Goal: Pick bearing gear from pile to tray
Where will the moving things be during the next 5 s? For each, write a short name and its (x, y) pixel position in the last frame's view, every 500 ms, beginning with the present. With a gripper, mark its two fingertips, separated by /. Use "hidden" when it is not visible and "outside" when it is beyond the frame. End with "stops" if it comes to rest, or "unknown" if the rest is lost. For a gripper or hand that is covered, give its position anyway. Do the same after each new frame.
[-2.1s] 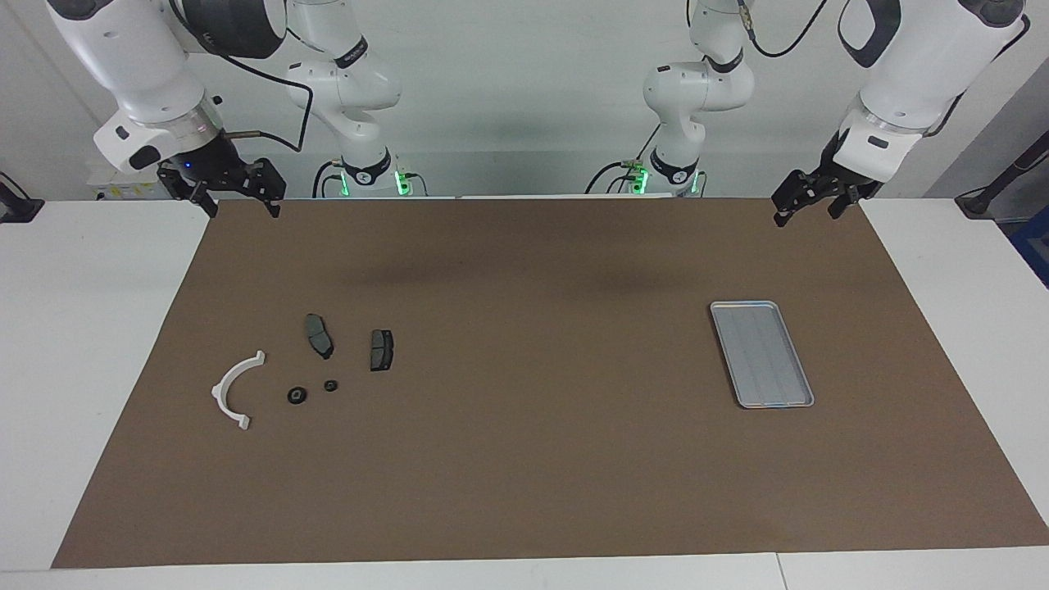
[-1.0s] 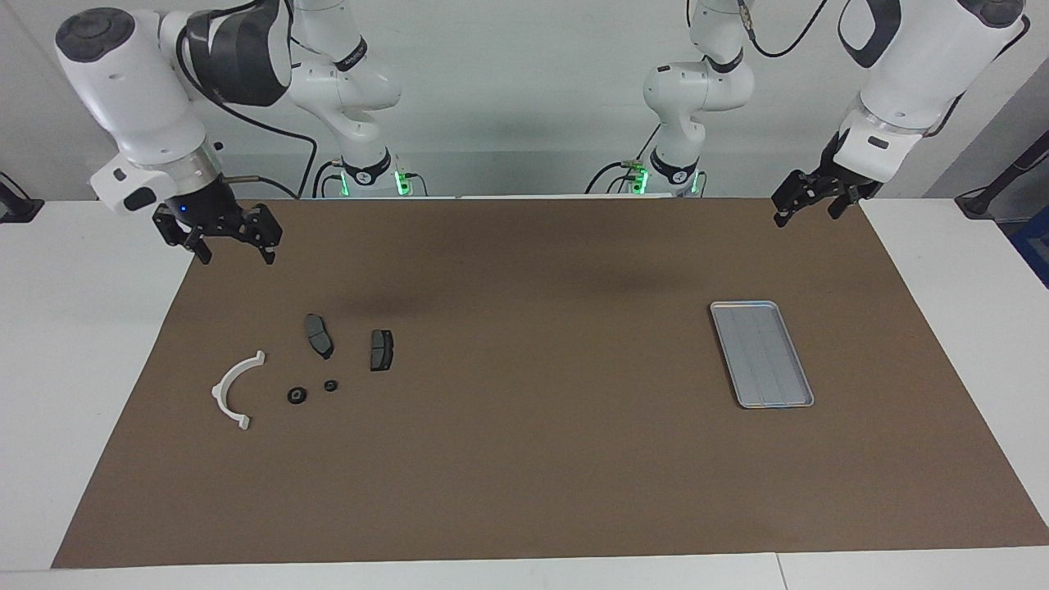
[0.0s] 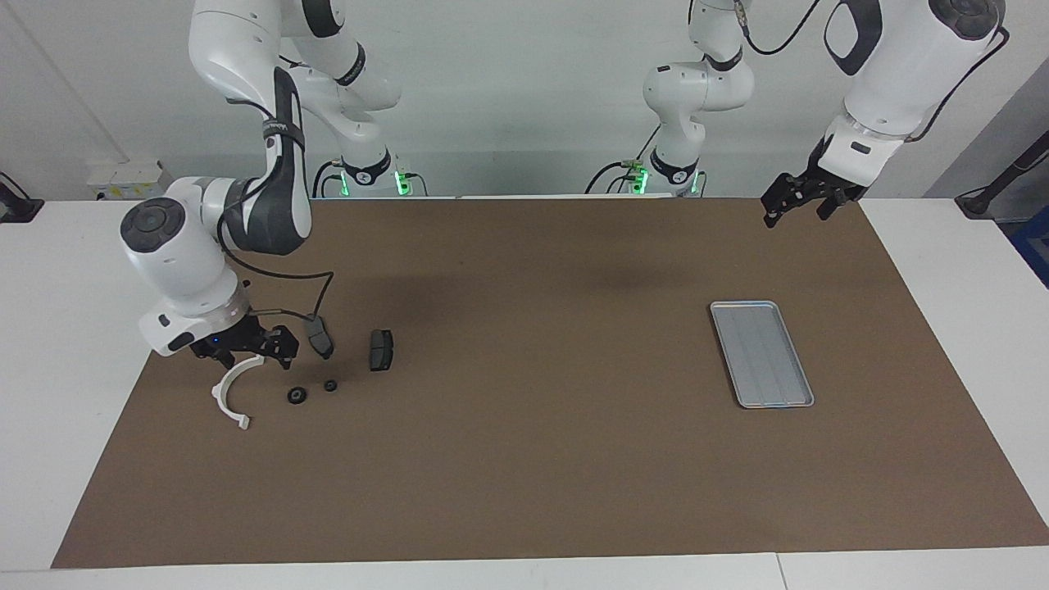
larger black bearing gear: (297, 395) (297, 395) (297, 395) (297, 395) (297, 395) (295, 395) (319, 381) (382, 355) (493, 326) (520, 334) (529, 344)
robot's left gripper: (772, 222)/(821, 215) (771, 229)/(820, 221) (767, 234)/(814, 226) (750, 238)/(795, 227) (745, 236)/(790, 224) (745, 244)/(789, 233) (744, 251)/(787, 240) (741, 253)/(784, 242) (737, 259)/(779, 247) (727, 264)/(769, 251) (701, 275)/(742, 262)
robot's right gripper: (232, 363)/(284, 364) (245, 388)/(296, 387) (254, 395)/(303, 394) (264, 396)/(313, 394) (270, 396)/(314, 394) (282, 397)/(300, 395) (277, 390)/(297, 388) (388, 353)/(407, 355) (488, 322)/(506, 326) (512, 336)/(528, 340) (521, 344)/(537, 347)

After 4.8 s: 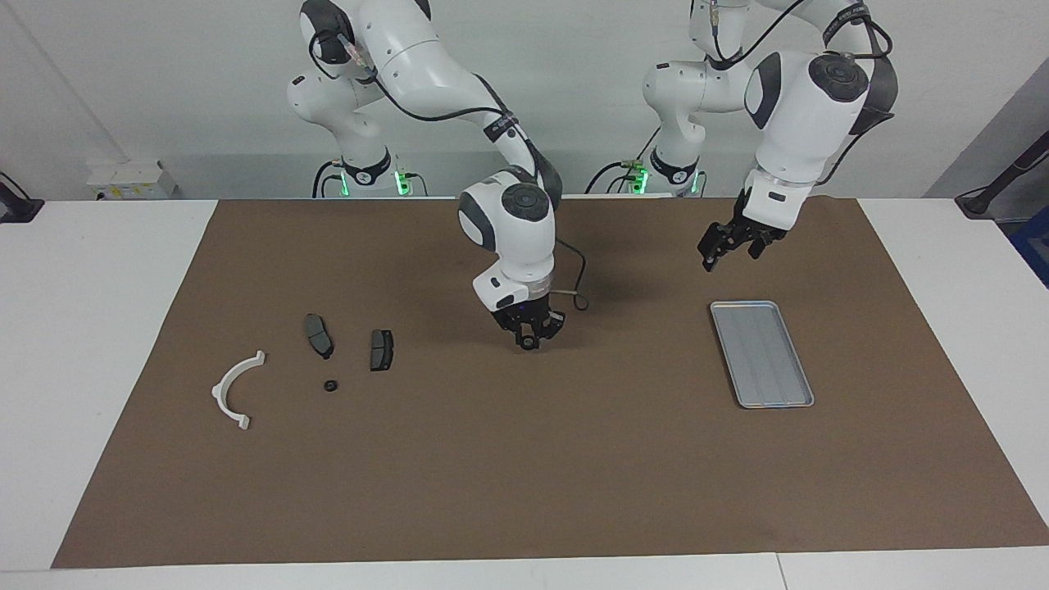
robot's left gripper: (710, 269)/(751, 256) (695, 279)/(736, 265) (683, 283)/(723, 269) (681, 288)/(721, 273) (626, 308)/(667, 293) (537, 361)/(577, 340) (511, 372)/(550, 351) (510, 370)/(548, 349) (513, 365)/(549, 344) stops
robot's right gripper: (520, 343)/(536, 347) (521, 347)/(536, 351) (515, 349)/(538, 354) (470, 362)/(516, 370) (320, 382)/(374, 380) (277, 373)/(331, 366) (290, 378)/(342, 370) (300, 383)/(349, 373) (298, 387)/(347, 376) (294, 388)/(342, 378) (302, 395)/(349, 384)

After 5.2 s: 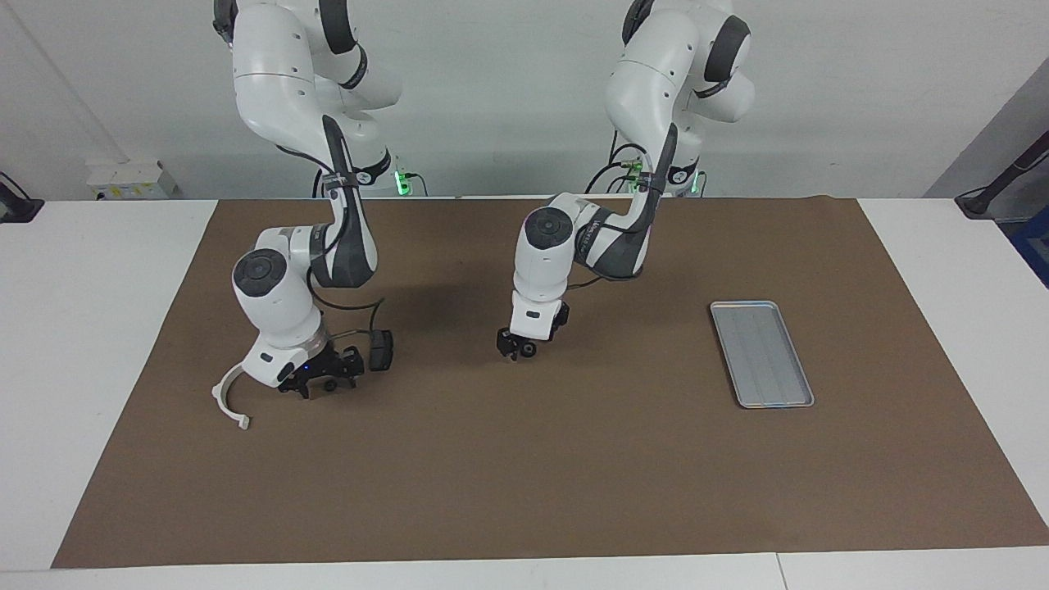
larger black bearing gear: (528, 349) (528, 349) (528, 349) (528, 349) (528, 349) (528, 349) (528, 349) (528, 349) (531, 349) (564, 348) (657, 342)
smaller black bearing gear: (331, 385) (331, 385) (330, 382) (325, 377) (326, 375) (329, 374) (329, 375) (329, 377) (330, 377) (344, 375) (427, 355)
robot's left gripper: (512, 359)/(544, 340) (512, 358)/(545, 340) (515, 357)/(541, 343) (516, 357)/(541, 343) (516, 357)/(541, 343) (510, 353)/(534, 340) (514, 356)/(537, 343) (515, 357)/(537, 345) (520, 355)/(533, 347) (553, 353)/(566, 345) (671, 342)/(685, 336)
robot's right gripper: (306, 395)/(351, 384) (319, 394)/(353, 386) (327, 388)/(340, 385) (317, 379)/(329, 376) (321, 377)/(333, 375) (323, 377)/(336, 375) (323, 378)/(336, 376) (324, 380)/(336, 378) (324, 380)/(337, 378) (333, 379)/(345, 378) (424, 361)/(435, 361)

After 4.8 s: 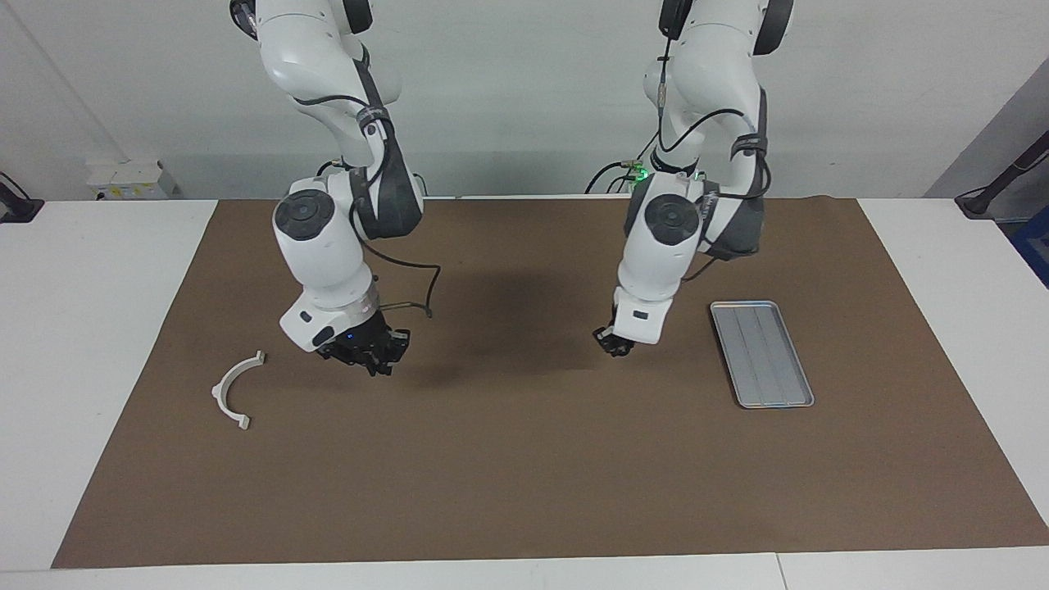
larger black bearing gear: (618, 349) (714, 331) (748, 329) stops
smaller black bearing gear: (379, 369) (499, 334) (534, 339) (536, 344) (533, 350) (529, 354) (529, 355) (529, 356) (529, 356) hidden hidden
robot's left gripper: (618, 353)/(632, 345) (711, 333)/(727, 330) (747, 333)/(762, 331) (737, 332)/(752, 330) (734, 333)/(748, 331) (732, 333)/(753, 330) (740, 341)/(764, 337) (669, 348)/(695, 340) (568, 357)/(605, 335) (524, 372)/(559, 348) (517, 371)/(549, 350)
robot's right gripper: (376, 372)/(388, 371) (493, 337)/(505, 338) (530, 343)/(540, 344) (530, 349)/(541, 350) (528, 354)/(538, 355) (525, 357)/(536, 358) (510, 355)/(546, 360) (405, 403)/(449, 406) (297, 392)/(349, 389) (218, 283)/(280, 281) (211, 221)/(274, 217)

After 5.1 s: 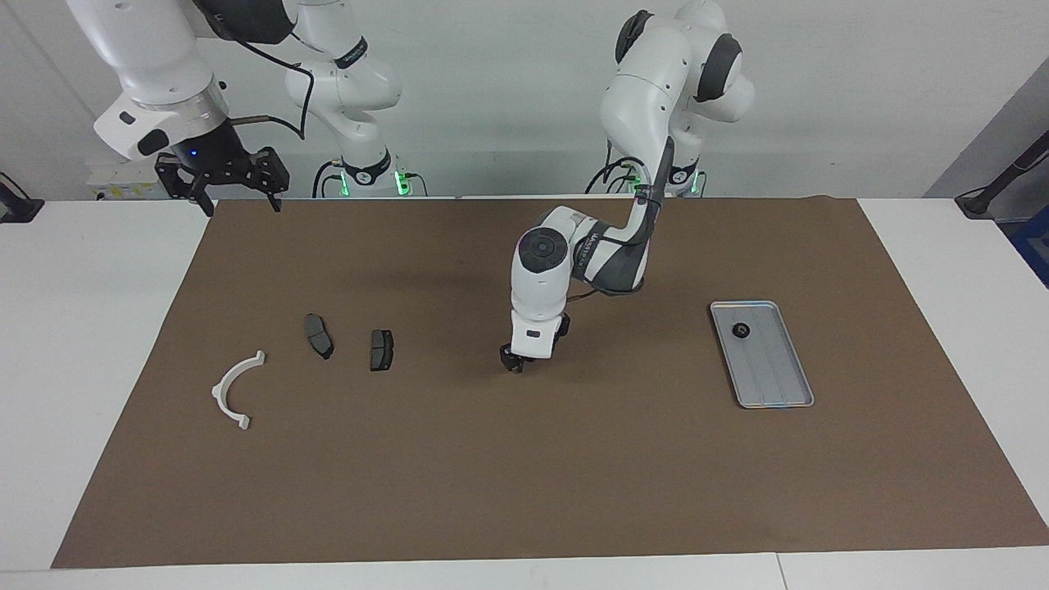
smaller black bearing gear: hidden hidden hidden hidden hidden (727, 355) (739, 360) (750, 364) stops
robot's left gripper: (516, 370)/(547, 350) (518, 369)/(543, 352) (524, 364)/(533, 358) (566, 362)/(575, 355) (681, 347)/(691, 343) (728, 365)/(738, 363) (739, 369)/(749, 366) (751, 372)/(762, 369) (748, 377)/(758, 374) (744, 379)/(760, 374) (749, 378)/(782, 367)

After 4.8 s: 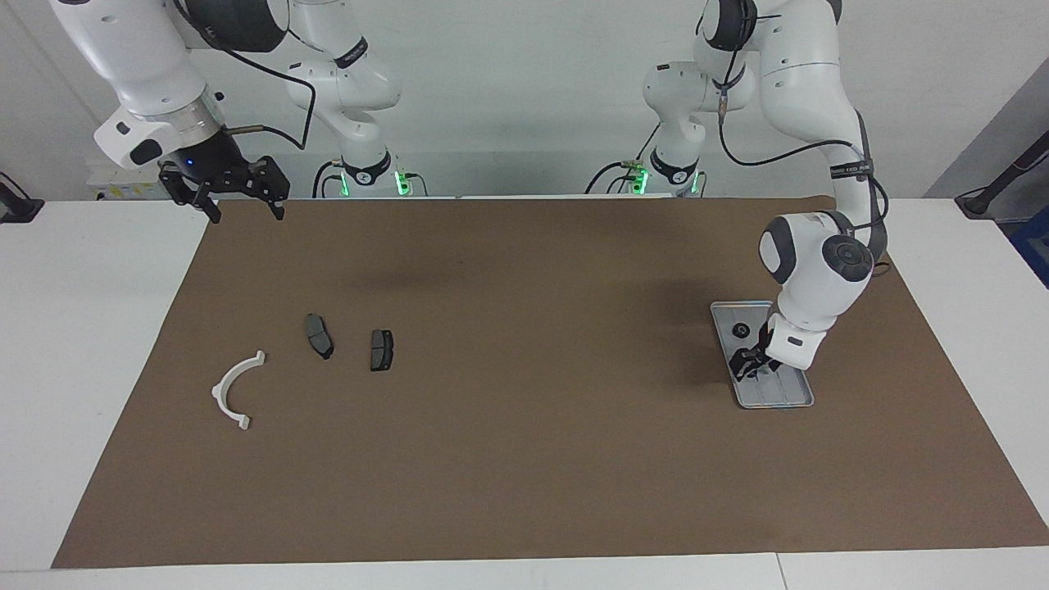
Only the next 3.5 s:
robot's left gripper: (740, 379)/(771, 369) (758, 369)/(795, 357) (767, 300)/(810, 288) (769, 252)/(813, 241) (765, 258)/(810, 248) (766, 259)/(811, 249) (772, 243)/(819, 234) (779, 237)/(827, 229)

